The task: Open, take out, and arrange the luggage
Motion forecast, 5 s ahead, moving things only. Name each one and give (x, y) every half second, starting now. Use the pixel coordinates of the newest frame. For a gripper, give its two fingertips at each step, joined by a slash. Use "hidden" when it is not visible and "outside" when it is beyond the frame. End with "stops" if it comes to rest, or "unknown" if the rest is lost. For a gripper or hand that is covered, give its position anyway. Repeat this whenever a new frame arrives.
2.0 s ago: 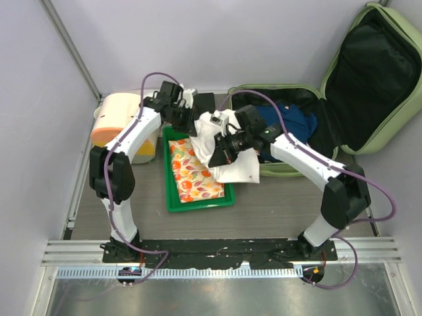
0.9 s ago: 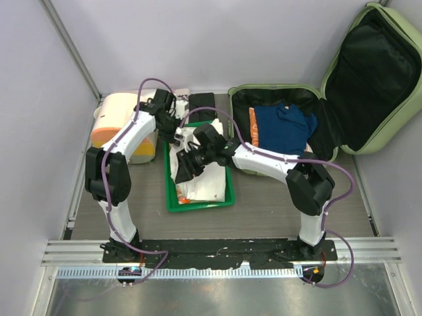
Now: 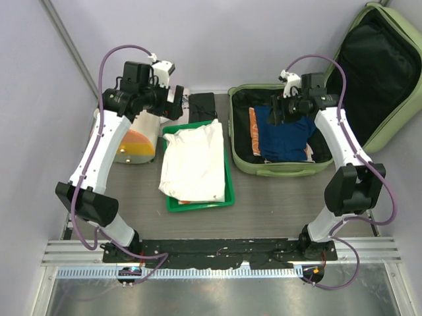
navy blue garment: (284, 133) (284, 133) (282, 134) (281, 135) (280, 136) (278, 137) (276, 137) (275, 138) (275, 138) (274, 138) (267, 142)
robot's left gripper: (160, 105)/(182, 113) (166, 113)/(187, 119) (176, 113)/(196, 117) (182, 108)/(201, 109) (203, 103)/(220, 103) (225, 114)/(240, 107) (236, 127)/(249, 117) (244, 135)/(254, 123) (246, 142)/(256, 127) (248, 142)/(256, 128) (250, 122)/(250, 122)
robot's right gripper: (266, 122)/(278, 119) (260, 141)/(269, 139) (256, 146)/(266, 144) (263, 151)/(267, 150) (263, 145)/(264, 145) (263, 146)/(263, 145) (267, 143)/(267, 143) (270, 137)/(270, 137) (272, 134)/(272, 134) (273, 134)/(273, 134) (271, 138)/(271, 138)

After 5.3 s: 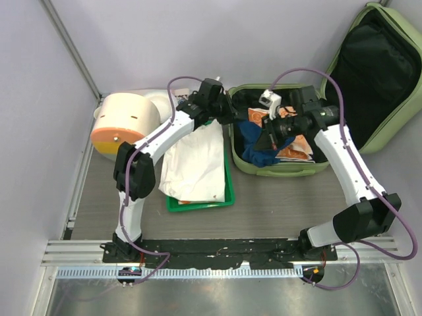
navy blue garment: (262, 144) (234, 146) (211, 152) (199, 156) (194, 157) (195, 158) stops
robot's left gripper: (243, 118)/(243, 118) (209, 121)/(210, 121) (188, 127)/(188, 127) (176, 131)/(177, 131) (168, 129)/(168, 129) (166, 125)/(179, 125) (166, 110)/(181, 113) (167, 112)/(182, 116) (165, 119)/(180, 122) (163, 123)/(178, 126) (161, 124)/(175, 126)
robot's right gripper: (254, 148)/(254, 148) (213, 163)/(214, 162) (185, 171)/(185, 171) (172, 172)/(172, 172) (166, 175)/(166, 175) (169, 182)/(176, 172) (242, 123)/(254, 120) (246, 152)/(256, 149) (240, 150)/(241, 150) (191, 153)/(191, 152) (233, 135)/(244, 131)

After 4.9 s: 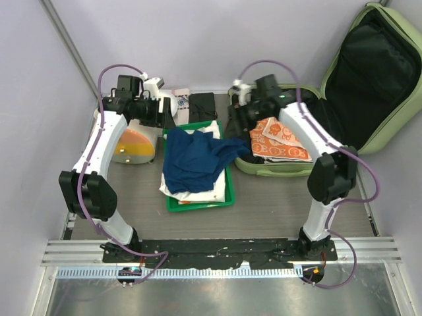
navy blue garment: (198, 158) (198, 158) (198, 158) (196, 159) (190, 161) stops
orange patterned towel: (279, 135) (279, 135) (279, 135) (279, 135) (279, 135) (279, 135) (281, 133) (284, 130) (284, 127) (269, 130) (260, 138)
black and white striped garment: hidden hidden hidden hidden hidden hidden hidden hidden (275, 143) (267, 143) (264, 142)
robot's left gripper: (160, 124)/(175, 126) (161, 122)/(176, 123) (161, 122)/(175, 124) (160, 123)/(175, 124) (154, 122)/(170, 122) (160, 114)/(176, 116) (165, 113)/(182, 117) (164, 113)/(181, 117) (173, 107)/(189, 109) (196, 104)/(212, 101) (199, 111)/(214, 109)
robot's right gripper: (223, 138)/(232, 133) (244, 148)/(253, 149) (243, 151)/(243, 151) (223, 141)/(223, 141) (188, 165)/(195, 158) (257, 120)/(269, 117) (251, 146)/(265, 142) (259, 149)/(260, 149) (277, 118)/(277, 118) (265, 127)/(265, 127) (243, 142)/(252, 139)

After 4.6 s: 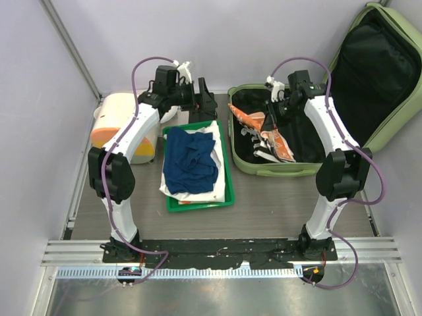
orange patterned towel: (265, 131) (260, 139) (260, 139) (260, 137) (260, 137) (256, 142) (257, 144) (257, 145) (256, 149) (254, 154) (253, 156)
robot's left gripper: (201, 106)/(216, 104) (198, 113)/(214, 110) (198, 113)/(214, 110) (200, 111)/(214, 107) (212, 110)/(226, 105) (222, 117)/(235, 111) (236, 121)/(247, 119) (240, 133)/(250, 133) (243, 133)/(244, 133) (235, 122)/(244, 123) (244, 137)/(249, 139)
robot's right gripper: (262, 131)/(262, 131) (241, 144)/(249, 140) (241, 156)/(248, 152) (243, 152)/(243, 152) (245, 145)/(245, 145) (240, 156)/(240, 156) (238, 159)/(238, 159) (239, 161)/(239, 161) (240, 162)/(240, 162) (233, 167)/(233, 167) (229, 171)/(229, 171)

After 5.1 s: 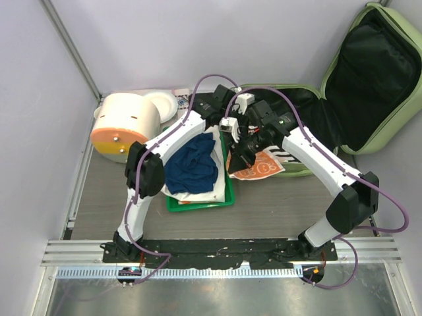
orange patterned towel: (253, 157) (253, 159) (253, 157) (251, 158) (250, 159) (245, 159) (228, 159) (206, 159) stops
robot's left gripper: (243, 139)/(249, 141) (238, 144)/(245, 148) (239, 145)/(239, 145) (233, 133)/(233, 133) (231, 140)/(241, 143) (231, 144)/(231, 144) (206, 133)/(206, 133) (184, 143)/(184, 143) (174, 130)/(187, 132) (174, 113)/(190, 117) (173, 111)/(189, 115)
robot's right gripper: (229, 171)/(229, 171) (228, 176)/(228, 176) (228, 176)/(228, 176) (224, 175)/(224, 175) (221, 175)/(221, 175) (216, 175)/(216, 175) (198, 174)/(198, 174) (172, 183)/(172, 183) (188, 146)/(193, 138) (241, 125)/(251, 122) (237, 133)/(248, 131)

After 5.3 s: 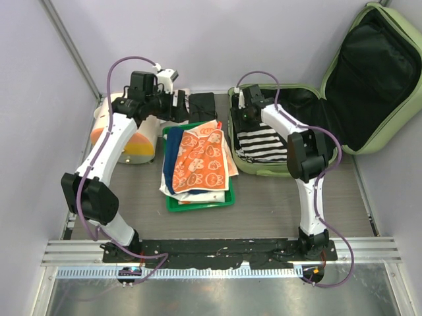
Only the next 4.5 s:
robot's left gripper: (174, 113)/(190, 117) (208, 121)/(222, 129) (244, 137)/(257, 149) (244, 136)/(259, 150) (239, 138)/(256, 151) (220, 113)/(239, 121) (218, 113)/(238, 120) (218, 115)/(237, 122) (218, 117)/(237, 124) (220, 119)/(239, 126)
robot's right gripper: (234, 132)/(245, 130) (253, 132)/(253, 132) (253, 124)/(253, 124) (254, 125)/(254, 125) (247, 129)/(261, 129) (243, 131)/(257, 128) (256, 133)/(270, 129) (249, 131)/(263, 127) (247, 131)/(258, 126) (254, 128)/(254, 128)

